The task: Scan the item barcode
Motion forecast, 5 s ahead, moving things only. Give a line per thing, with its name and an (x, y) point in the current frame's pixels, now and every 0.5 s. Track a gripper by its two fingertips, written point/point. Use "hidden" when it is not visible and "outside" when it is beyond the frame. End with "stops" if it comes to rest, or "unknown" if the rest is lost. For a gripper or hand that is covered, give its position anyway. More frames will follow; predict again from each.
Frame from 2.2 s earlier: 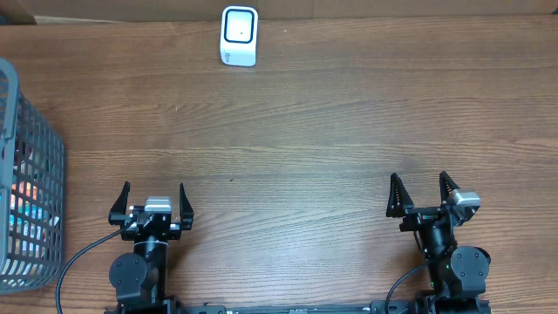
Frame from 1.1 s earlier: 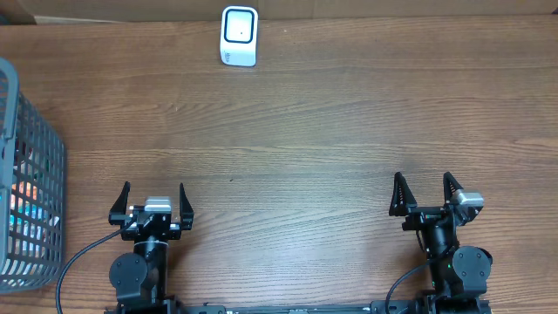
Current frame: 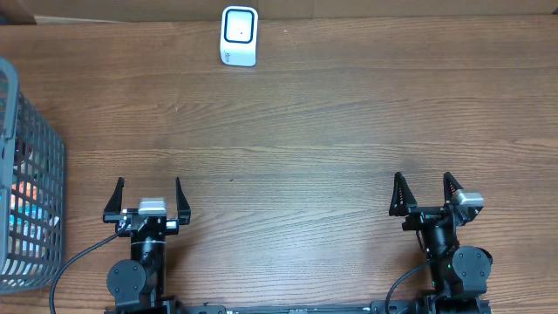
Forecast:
jar with green lid: (29, 159) (29, 159) hidden hidden (29, 159) (29, 159) (29, 159) (29, 159) (29, 159) (19, 154) (5, 147)
robot's left gripper: (124, 179)/(176, 179) (112, 160)/(169, 162) (121, 97)/(175, 105) (80, 66)/(130, 52) outside outside outside/(21, 136) outside/(35, 130) (16, 160)/(43, 143) (20, 163)/(43, 147) outside

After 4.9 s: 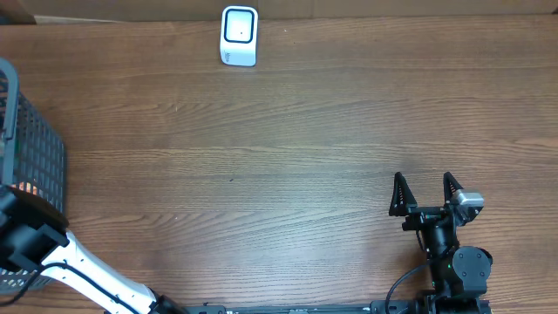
jar with green lid: (5, 147) hidden (139, 58) (249, 107) (279, 123) stops
robot's left gripper: outside outside (118, 52)/(148, 40) (250, 100)/(276, 100) (267, 114)/(293, 113) (252, 105)/(292, 102) (13, 99)/(54, 56) outside outside/(14, 192) (5, 226)/(16, 200) (20, 222)/(30, 202)

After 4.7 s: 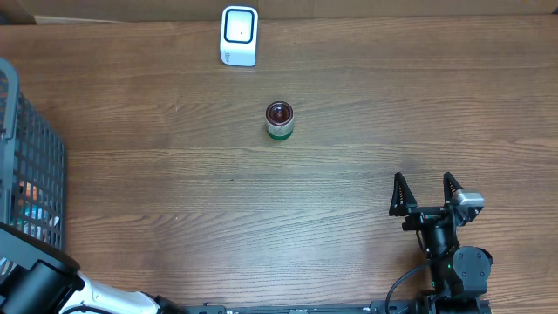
teal tissue pack: (26, 212) (26, 212) (26, 212) (20, 193) hidden (163, 99) (239, 146) (258, 159) stops
robot's left gripper: (5, 223)/(15, 198) (24, 219)/(30, 207) (19, 212)/(19, 212) outside outside (152, 90)/(152, 90) (249, 138)/(249, 138) (221, 131)/(245, 126) outside outside outside/(11, 189)

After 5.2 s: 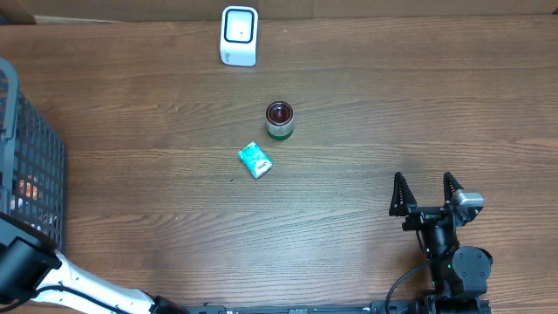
orange tissue pack: (24, 192) (17, 184) (9, 174) (5, 181) (23, 201) (23, 201) hidden hidden hidden (77, 93) (244, 145)
robot's left gripper: outside/(14, 189) (16, 192)/(16, 192) outside outside outside (2, 201)/(17, 179) (16, 210)/(37, 189) (27, 204)/(27, 204) outside (81, 84)/(81, 83) (250, 140)/(250, 140)

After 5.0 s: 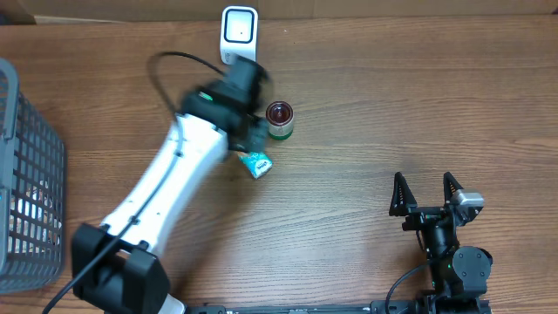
orange tissue pack: (244, 145) hidden (294, 172) stops
beige and brown snack bag: (28, 218) (28, 218) (28, 218) (28, 218) (28, 218) (28, 218) (28, 218) (28, 218) (26, 213) (16, 177) (27, 113)
robot's left gripper: (250, 140)/(250, 140) (293, 166)/(301, 172) (266, 130)/(286, 140) (51, 109)/(88, 85) outside outside outside outside outside outside outside

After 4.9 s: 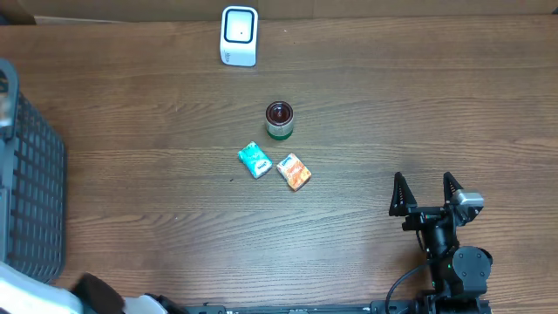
beige and brown snack bag: (2, 109) (129, 131) (199, 162) (206, 171) (217, 152) (212, 148) (202, 149) (193, 150) stops
robot's left gripper: outside (129, 94)/(131, 93) (193, 132)/(195, 132) (190, 148)/(192, 147) (203, 159)/(202, 157) (188, 153)/(184, 142) (156, 149)/(157, 109) (8, 53)/(56, 12) outside outside outside

